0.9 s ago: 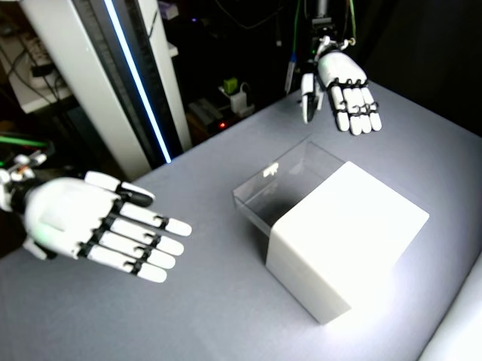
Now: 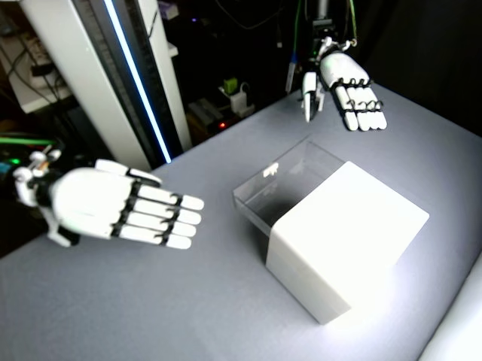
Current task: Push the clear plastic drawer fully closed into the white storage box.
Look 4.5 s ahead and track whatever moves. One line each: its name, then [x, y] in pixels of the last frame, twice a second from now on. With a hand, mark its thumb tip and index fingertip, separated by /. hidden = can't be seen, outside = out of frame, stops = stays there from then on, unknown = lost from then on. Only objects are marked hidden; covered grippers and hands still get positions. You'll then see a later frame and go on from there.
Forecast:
clear plastic drawer: [291, 187] [291, 187] [291, 187] [294, 188] [305, 196] [331, 216] stops
left robot hand: [160, 183]/[202, 205] [191, 152]/[239, 162] [210, 139]/[263, 139] [218, 134]/[271, 138] [224, 144]/[279, 145] [248, 156]/[306, 160] [224, 150]/[284, 153] [201, 144]/[263, 146] [178, 138]/[241, 139] [148, 162]/[174, 176]
right robot hand: [308, 120]/[353, 129] [317, 121]/[359, 125] [325, 119]/[366, 120] [305, 110]/[368, 118] [328, 118]/[369, 117] [330, 118]/[371, 117] [329, 116]/[373, 113] [328, 114]/[374, 109] [327, 111]/[376, 105] [319, 102]/[382, 90]

